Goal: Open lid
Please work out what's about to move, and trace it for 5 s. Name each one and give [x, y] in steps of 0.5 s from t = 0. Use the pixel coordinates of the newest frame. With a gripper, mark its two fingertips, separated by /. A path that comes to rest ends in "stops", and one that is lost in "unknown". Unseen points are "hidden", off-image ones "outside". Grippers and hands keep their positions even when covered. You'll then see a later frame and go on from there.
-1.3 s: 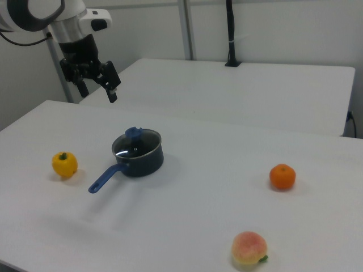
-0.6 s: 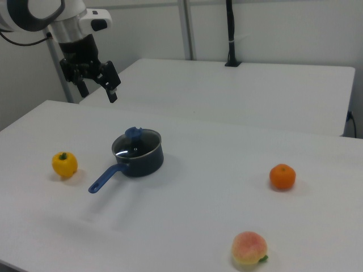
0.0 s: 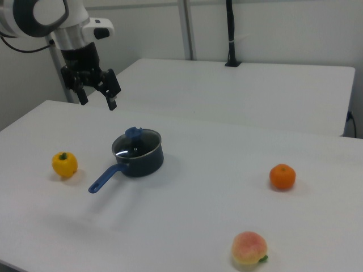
glass lid with blue knob: [136, 142] [136, 142] [136, 142] [136, 142] [136, 142] [136, 142] [136, 141] [136, 140] [136, 150] [136, 160] [136, 172]
gripper: [113, 108]/[86, 104] [117, 113]/[91, 109] [131, 115]/[108, 110] [140, 122]/[120, 115] [145, 129]/[126, 123] [144, 134]/[125, 129] [142, 135]/[129, 131] [142, 130]/[129, 127] [141, 118]/[126, 116] [144, 123]/[127, 122] [149, 165]/[129, 163]

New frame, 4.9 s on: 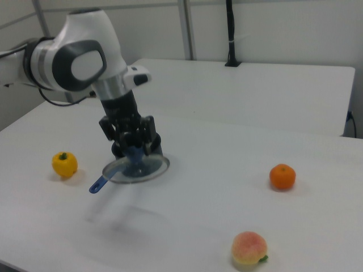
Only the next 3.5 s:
glass lid with blue knob: [136, 167] [135, 186] [135, 204] [134, 222] [131, 226] stops
gripper: [148, 153]/[128, 152] [149, 193]/[129, 191] [148, 208]/[130, 205] [144, 211]/[127, 207] [141, 217]/[121, 212] [143, 204]/[118, 198] [139, 152]/[113, 143] [116, 107]/[93, 98]

